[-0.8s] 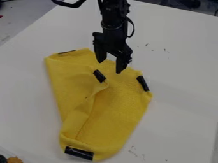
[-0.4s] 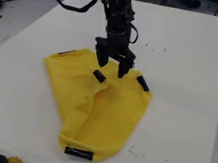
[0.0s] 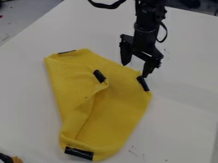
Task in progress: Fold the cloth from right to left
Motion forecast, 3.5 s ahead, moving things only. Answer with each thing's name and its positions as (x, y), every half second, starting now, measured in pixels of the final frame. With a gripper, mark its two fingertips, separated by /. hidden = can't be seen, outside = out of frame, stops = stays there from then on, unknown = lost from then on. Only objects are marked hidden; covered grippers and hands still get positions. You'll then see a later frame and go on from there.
yellow cloth with black tape: (94, 100) (94, 100) (94, 100) (94, 99) (91, 100) (88, 104) (85, 104) (84, 104)
black robot gripper: (124, 65)/(144, 77) (130, 72)/(146, 81) (135, 79)/(148, 85) (139, 78)/(147, 82) (125, 75)/(129, 77) (90, 80)/(94, 81) (72, 88)/(80, 90) (55, 79)/(74, 83)

